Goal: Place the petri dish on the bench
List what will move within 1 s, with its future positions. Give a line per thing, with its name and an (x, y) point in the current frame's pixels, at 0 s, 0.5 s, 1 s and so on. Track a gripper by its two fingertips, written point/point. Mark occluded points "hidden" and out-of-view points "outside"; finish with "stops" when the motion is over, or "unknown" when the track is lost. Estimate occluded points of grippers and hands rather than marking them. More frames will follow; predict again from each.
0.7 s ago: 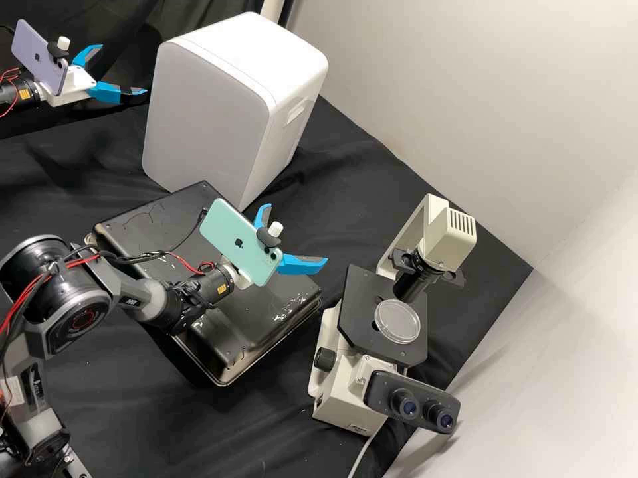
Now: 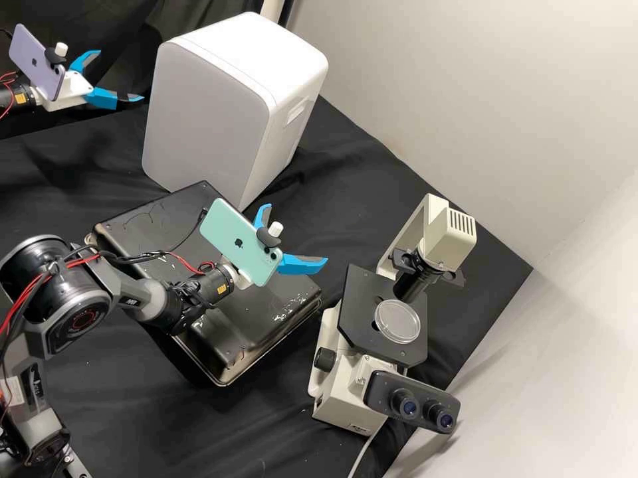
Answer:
left gripper: (101, 51)/(144, 98) (82, 80)/(117, 130) (74, 84)/(101, 141)

